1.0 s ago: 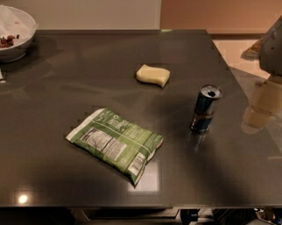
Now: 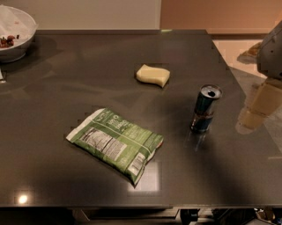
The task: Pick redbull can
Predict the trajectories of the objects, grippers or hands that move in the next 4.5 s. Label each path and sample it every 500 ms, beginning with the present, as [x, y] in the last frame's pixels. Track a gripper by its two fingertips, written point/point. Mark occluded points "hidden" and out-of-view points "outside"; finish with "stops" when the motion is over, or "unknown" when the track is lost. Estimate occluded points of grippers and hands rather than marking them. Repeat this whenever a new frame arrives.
blue and silver Red Bull can: [205, 109] [205, 109] [205, 109] [205, 109] [205, 110] [203, 109] [202, 104] [201, 97] [201, 82] [205, 68]
robot gripper: [241, 130]/[239, 59] [229, 131]/[231, 66] [217, 131]/[221, 71] [211, 130]/[216, 73] [205, 123]/[210, 83] [201, 114]/[205, 91] [200, 107]/[203, 85] [200, 97]/[203, 76] [200, 82]/[204, 60] [205, 68]/[208, 45]

